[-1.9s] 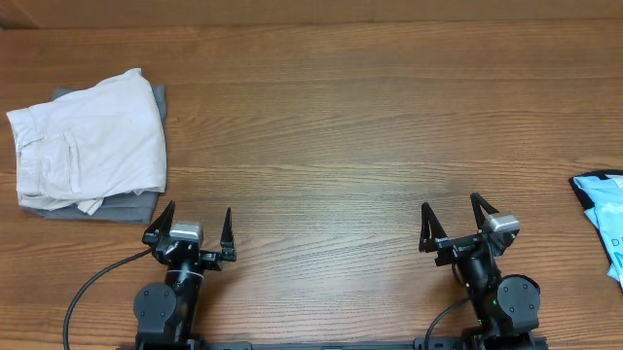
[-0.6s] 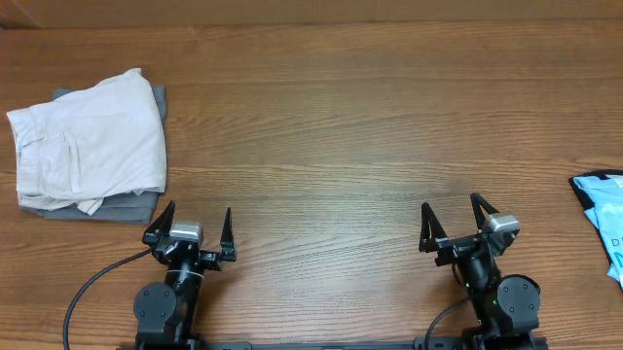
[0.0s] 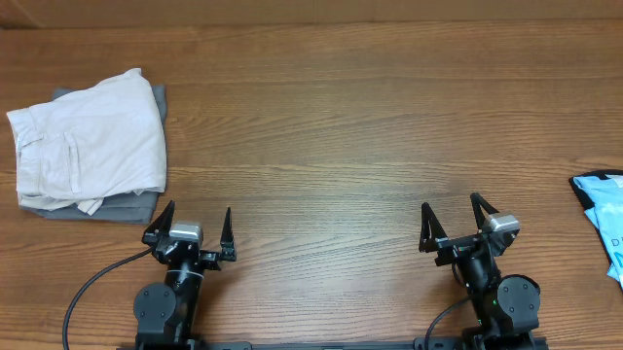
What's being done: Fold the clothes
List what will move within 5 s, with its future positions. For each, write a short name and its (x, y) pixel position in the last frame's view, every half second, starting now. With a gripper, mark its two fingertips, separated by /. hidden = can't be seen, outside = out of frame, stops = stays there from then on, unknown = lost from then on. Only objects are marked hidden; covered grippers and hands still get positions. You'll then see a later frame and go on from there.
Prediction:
black t-shirt: hidden hidden hidden hidden hidden hidden hidden hidden hidden (555, 175) (433, 172)
robot's left gripper: (173, 203)/(226, 207) (175, 203)/(228, 208) (191, 202)/(239, 211) (150, 194)/(209, 193) (164, 162)/(220, 158) (184, 162)/(235, 160) (185, 161)/(236, 159) (191, 162)/(240, 158) (194, 163)/(243, 160) (193, 174)/(242, 169) (185, 157)/(238, 153)
robot's right gripper: (425, 204)/(472, 195) (423, 205)/(470, 195) (410, 214)/(452, 196) (413, 194)/(457, 184) (403, 155)/(446, 165) (615, 108)/outside outside outside outside (526, 111)/(526, 111) (380, 131)/(417, 139)

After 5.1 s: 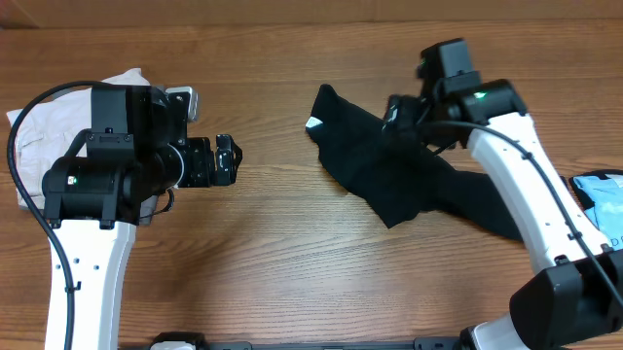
black t-shirt: (409, 171) (409, 171) (409, 171) (414, 158) (419, 149) (425, 156) (443, 170) (441, 193) (440, 202) stops
robot's left gripper: (185, 157)/(238, 153) (185, 156)/(238, 152) (186, 156)/(238, 152) (209, 156)/(258, 154) (238, 145)/(285, 149) (268, 126)/(312, 133) (314, 98)/(352, 114) (337, 125)/(365, 148) (351, 159)/(367, 181) (363, 183)/(369, 192) (359, 192)/(366, 201)
robot's right gripper: (389, 120)/(428, 129) (376, 141)/(405, 145) (352, 169)/(377, 166) (392, 157)/(392, 157) (461, 110)/(461, 110) (468, 110)/(468, 110) (488, 124)/(488, 124) (494, 146)/(494, 146) stops

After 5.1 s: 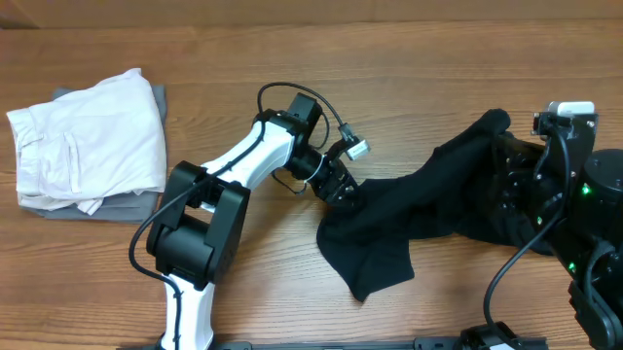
black t-shirt: (441, 202) (422, 218) (370, 197) (305, 167) (292, 133) (286, 135) (277, 147) (269, 158) (271, 156) (309, 215) (308, 222)
robot's left gripper: (360, 194)/(366, 202) (361, 195)/(361, 195) (327, 147)/(327, 147) (290, 99)/(290, 99) (261, 36)/(261, 37) (300, 83)/(300, 83) (215, 0)/(216, 0) (206, 44)/(206, 45) (255, 56)/(255, 56) (298, 165)/(298, 165) (282, 142)/(282, 142)
robot's right gripper: (494, 141)/(495, 141) (495, 140)/(496, 139) (453, 141)/(459, 141) (394, 136)/(399, 137) (361, 124)/(369, 121) (364, 121)/(374, 118) (357, 111)/(369, 106) (382, 104)/(395, 102) (369, 100)/(381, 97) (368, 114)/(381, 110) (363, 171)/(368, 159)

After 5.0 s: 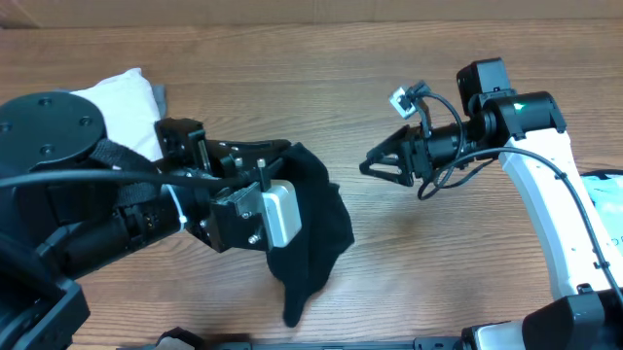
black t-shirt: (308, 222) (306, 217) (323, 182) (344, 140) (365, 97) (346, 169) (368, 151) (367, 158) (358, 182) (369, 167) (363, 177)
robot's left gripper: (282, 142)/(282, 142) (276, 130)/(277, 131) (259, 108)/(261, 112) (192, 51)/(193, 52) (162, 39)/(162, 39) (133, 108)/(134, 108) (188, 46)/(189, 46) (118, 135)/(119, 135) (210, 14)/(210, 15) (240, 9)/(269, 22) (138, 6)/(203, 19)
robot's right gripper: (363, 171)/(368, 159) (334, 212)/(331, 191) (348, 148)/(348, 148) (448, 48)/(449, 48) (556, 59)/(557, 59) (563, 107)/(563, 107) (572, 47)/(573, 47) outside (580, 48)/(580, 48) (438, 11)/(467, 15) (505, 39)/(549, 53)

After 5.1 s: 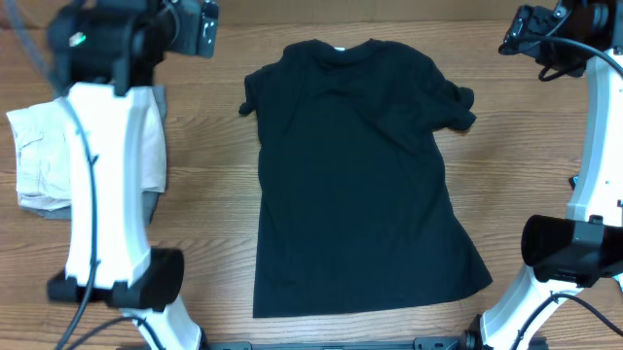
black t-shirt: (362, 179) (362, 179) (362, 179) (362, 179) (370, 176) (381, 171) (381, 171) (381, 171) (379, 171) (351, 171) (311, 171)
robot's left gripper: (131, 11)/(200, 24) (155, 33)/(220, 44) (162, 42)/(226, 52) (162, 44)/(226, 55) (162, 46)/(226, 56) (173, 61)/(232, 70) (215, 89)/(256, 94) (259, 97)/(275, 97) (265, 98)/(265, 98) (185, 75)/(185, 75) (153, 50)/(182, 48)
robot's right gripper: (507, 42)/(549, 56) (461, 102)/(486, 114) (462, 73)/(483, 84) (458, 95)/(468, 100) (505, 76)/(505, 76) (518, 68)/(539, 83) (444, 89)/(460, 103) (405, 100)/(421, 111) (406, 103)/(423, 113) (407, 104)/(423, 113) (421, 121)/(446, 131)

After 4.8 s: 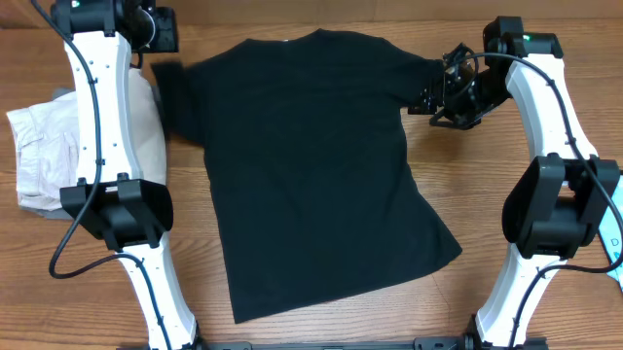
black t-shirt: (311, 171) (311, 171) (323, 169) (370, 163) (378, 165) (378, 165) (376, 167) (368, 174) (360, 181) (358, 183) (352, 173)
robot's left gripper: (152, 41)/(177, 39) (154, 59)/(184, 56) (153, 60)/(185, 57) (156, 61)/(192, 57) (192, 77)/(224, 77) (228, 123)/(242, 124) (237, 165)/(237, 165) (226, 215)/(226, 215) (211, 201)/(211, 201) (197, 171)/(226, 169) (201, 160)/(234, 159)
robot's right gripper: (411, 113)/(432, 122) (426, 176)/(449, 185) (439, 218)/(440, 218) (520, 161)/(534, 176) (482, 150)/(494, 160) (404, 158)/(406, 159) (419, 169)/(420, 169) (452, 130)/(457, 132) (473, 153)/(477, 156) (490, 177)/(490, 177) (469, 135)/(469, 135)

